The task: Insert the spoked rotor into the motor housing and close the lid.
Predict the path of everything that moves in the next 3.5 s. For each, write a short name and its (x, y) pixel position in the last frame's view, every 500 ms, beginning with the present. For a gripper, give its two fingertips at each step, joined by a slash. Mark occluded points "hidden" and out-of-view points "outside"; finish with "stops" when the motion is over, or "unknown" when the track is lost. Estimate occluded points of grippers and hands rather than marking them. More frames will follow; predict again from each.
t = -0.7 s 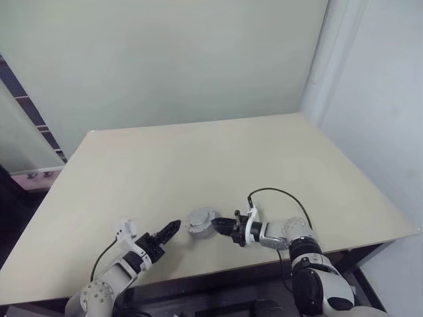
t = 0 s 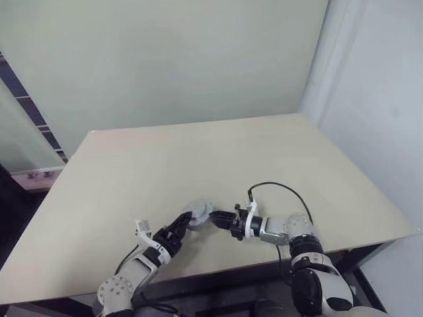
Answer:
gray round motor housing with lid: (199, 215) (196, 214) (196, 211) (194, 209) (167, 202) (139, 198) (136, 209) (128, 221)
left gripper: (192, 211)/(188, 223) (195, 205)/(193, 218) (194, 202)/(192, 216) (190, 200)/(189, 214) (169, 195)/(169, 208) (145, 192)/(142, 203) (143, 201)/(139, 214) (130, 211)/(130, 223)
right gripper: (209, 214)/(211, 220) (207, 212)/(210, 218) (207, 211)/(210, 217) (206, 201)/(214, 212) (213, 200)/(203, 216) (212, 203)/(200, 227) (212, 204)/(201, 228) (215, 202)/(204, 225)

